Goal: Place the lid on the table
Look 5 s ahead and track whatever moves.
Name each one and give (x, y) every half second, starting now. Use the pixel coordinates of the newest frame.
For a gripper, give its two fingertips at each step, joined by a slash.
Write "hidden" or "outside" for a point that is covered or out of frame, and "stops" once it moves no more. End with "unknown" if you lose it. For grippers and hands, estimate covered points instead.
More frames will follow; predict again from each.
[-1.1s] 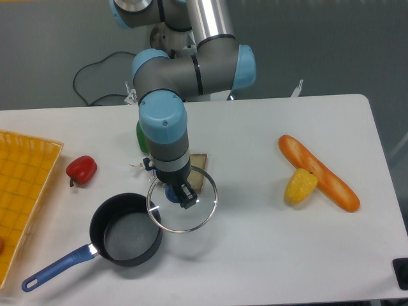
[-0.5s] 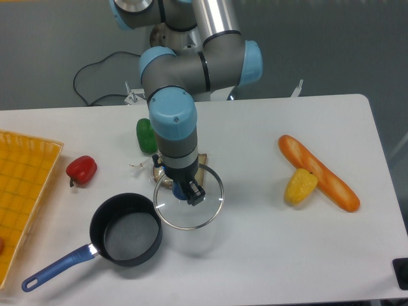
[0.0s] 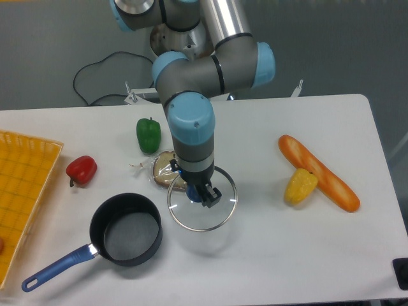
glass lid with blue knob: (202, 198) (212, 206) (217, 214) (217, 219) (216, 221) (215, 221) (214, 221) (213, 222) (212, 223) (211, 224) (213, 226)
gripper: (204, 199)/(195, 188) (214, 208)/(206, 198) (220, 217)/(212, 207) (220, 222)/(212, 211) (218, 222)/(210, 212) (217, 222)/(209, 211) (217, 223)/(208, 211) (217, 223)/(208, 211) (216, 224)/(206, 211) (216, 226)/(205, 212) (217, 229)/(207, 215)

